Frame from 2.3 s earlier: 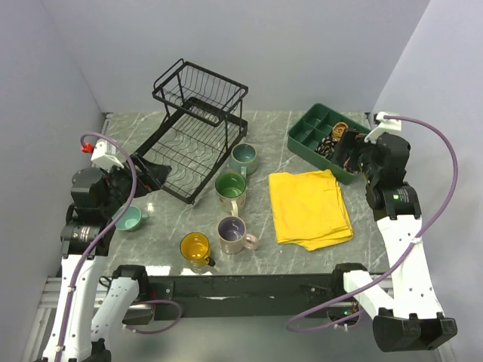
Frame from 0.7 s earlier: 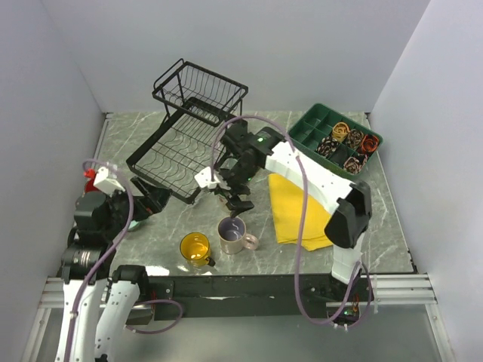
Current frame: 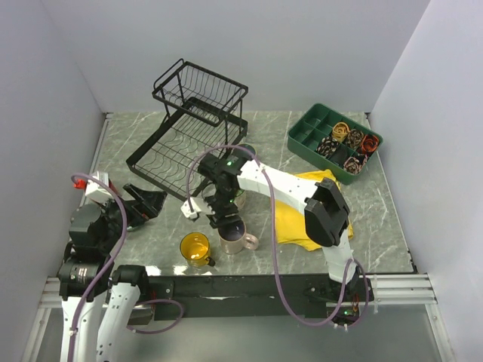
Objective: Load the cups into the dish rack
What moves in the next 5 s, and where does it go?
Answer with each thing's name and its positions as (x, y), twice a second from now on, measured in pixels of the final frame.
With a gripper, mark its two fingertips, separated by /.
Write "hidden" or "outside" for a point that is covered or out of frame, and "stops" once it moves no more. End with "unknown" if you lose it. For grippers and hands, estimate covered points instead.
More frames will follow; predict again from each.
pink mug with purple interior: (234, 235) (234, 235) (244, 231) (262, 214) (273, 170) (262, 136) (248, 144) (242, 143) (237, 144) (211, 146) (179, 143)
robot's left gripper: (145, 200)/(165, 192) (146, 203)/(166, 195) (169, 200)/(184, 197) (193, 195)/(204, 196) (229, 195)/(235, 187) (248, 172)/(246, 164) (251, 171)/(249, 163) (250, 168)/(248, 165) (247, 172)/(245, 170) (220, 166)/(219, 164) (189, 161)/(189, 158)
robot's right gripper: (226, 232)/(216, 219) (224, 229)/(222, 226) (233, 229)/(232, 227) (266, 202)/(267, 200) (286, 157)/(289, 155) (276, 120)/(279, 117) (258, 133)/(260, 130) (253, 127)/(255, 123) (246, 141)/(257, 122) (247, 162)/(261, 133) (270, 166)/(286, 136)

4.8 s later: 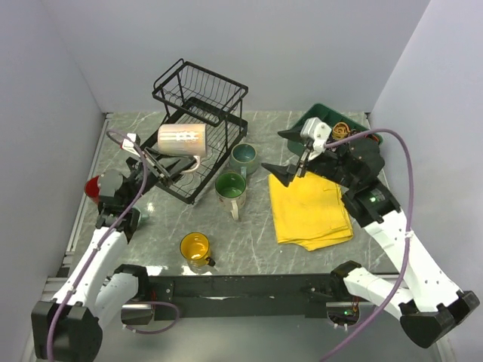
pink mug with purple interior: (183, 141) (174, 146) (171, 137) (170, 130) (171, 129) (174, 129) stops
robot's left gripper: (194, 160)/(193, 157) (181, 164)/(182, 161) (174, 148)/(176, 145) (168, 141)/(171, 138) (168, 142)/(172, 140) (170, 143)/(175, 142) (166, 144)/(179, 141) (157, 127)/(173, 122) (150, 142)/(152, 140) (158, 137)/(158, 137) (170, 138)/(170, 138)
robot's right gripper: (262, 162)/(278, 133) (282, 184)/(294, 160) (296, 196)/(309, 181) (298, 194)/(311, 178) (300, 194)/(313, 177) (301, 193)/(315, 177) stops

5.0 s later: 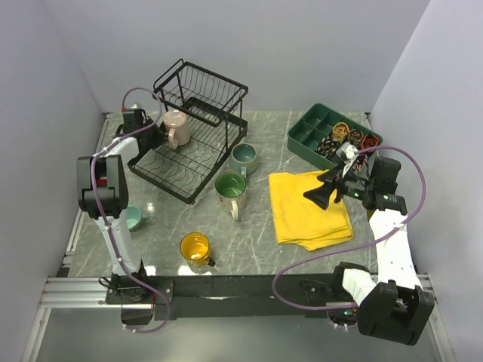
pink mug with purple interior: (177, 128) (183, 120) (189, 115) (191, 113) stops
robot's left gripper: (170, 138)/(170, 138) (178, 129)/(178, 129) (182, 124)/(182, 124) (184, 125)/(184, 125) (185, 126)/(185, 126) (184, 129)/(185, 128) (153, 125)/(169, 116) (142, 161)/(162, 154) (150, 184)/(167, 176) (157, 189)/(172, 180) (169, 192)/(179, 184)
robot's right gripper: (304, 193)/(317, 177) (304, 193)/(317, 178) (304, 193)/(318, 178) (305, 193)/(319, 178) (306, 193)/(319, 179) (306, 194)/(320, 179) (301, 198)/(313, 183) (253, 177)/(270, 163) (234, 178)/(248, 171) (235, 185)/(241, 182) (235, 186)/(240, 183)

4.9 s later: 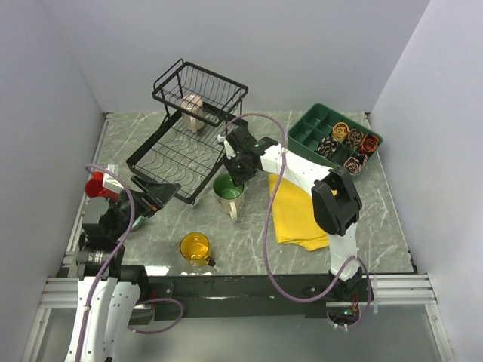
floral mug with green interior: (229, 194) (230, 196) (253, 168) (259, 139) (254, 138) (258, 133) (258, 132) (263, 129) (241, 131) (204, 138) (177, 150)
robot's left gripper: (168, 192)/(179, 184) (177, 195)/(182, 186) (193, 188)/(190, 179) (246, 176)/(242, 171) (268, 169)/(264, 165) (272, 167)/(270, 164) (271, 164)/(272, 161) (273, 160)/(273, 159) (256, 159)/(256, 158) (215, 169)/(215, 167) (189, 173)/(191, 170)
robot's right gripper: (235, 186)/(240, 183) (240, 186)/(241, 186) (272, 148)/(274, 147) (267, 130)/(268, 129) (263, 130)/(263, 129) (266, 123)/(267, 122) (268, 123)/(269, 122) (271, 125)/(272, 124) (263, 147)/(271, 131) (278, 176)/(286, 151) (295, 196)/(304, 177)

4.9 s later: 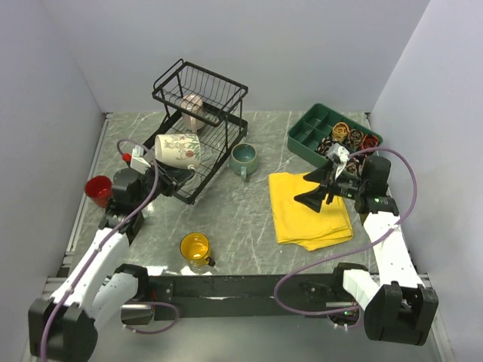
floral mug with green interior: (178, 152) (171, 142) (171, 134) (175, 131) (177, 128) stops
robot's left gripper: (192, 173)/(193, 171) (182, 163)/(184, 161) (176, 155)/(179, 153) (175, 151)/(178, 149) (178, 148)/(182, 147) (173, 143)/(183, 140) (171, 146)/(185, 142) (174, 148)/(188, 144) (170, 131)/(185, 126) (150, 129)/(174, 122) (143, 167)/(166, 162)
robot's right gripper: (294, 196)/(303, 177) (300, 193)/(310, 173) (303, 192)/(313, 172) (304, 192)/(313, 173) (305, 191)/(315, 173) (308, 191)/(317, 173) (309, 191)/(318, 173) (310, 191)/(320, 173) (310, 191)/(320, 173) (311, 189)/(322, 172) (262, 205)/(266, 181)

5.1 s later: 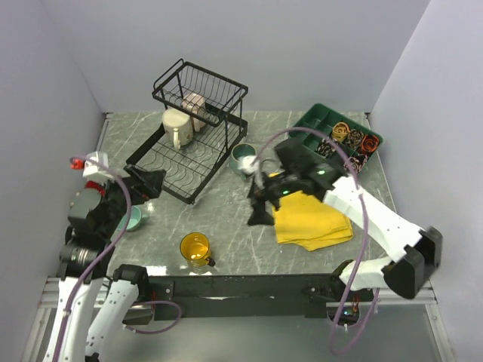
yellow mug with black handle: (196, 250) (196, 250) (196, 250) (196, 250) (196, 250) (205, 235) (226, 187) (237, 146) (226, 147) (214, 148) (208, 144)
robot's left gripper: (141, 176)/(164, 170) (108, 194)/(131, 186) (98, 203)/(121, 194) (96, 207)/(118, 199) (97, 208)/(119, 199) (126, 202)/(142, 198) (171, 183)/(173, 185) (201, 173)/(195, 163) (226, 175)/(216, 160) (226, 169)/(215, 156) (228, 167)/(217, 156)
robot's right gripper: (247, 223)/(248, 198) (210, 243)/(197, 217) (190, 246)/(177, 227) (191, 246)/(183, 235) (191, 246)/(187, 241) (198, 245)/(196, 242) (227, 169)/(228, 166) (243, 129)/(246, 126) (224, 135)/(226, 132) (214, 135)/(215, 132) (204, 131)/(205, 127)

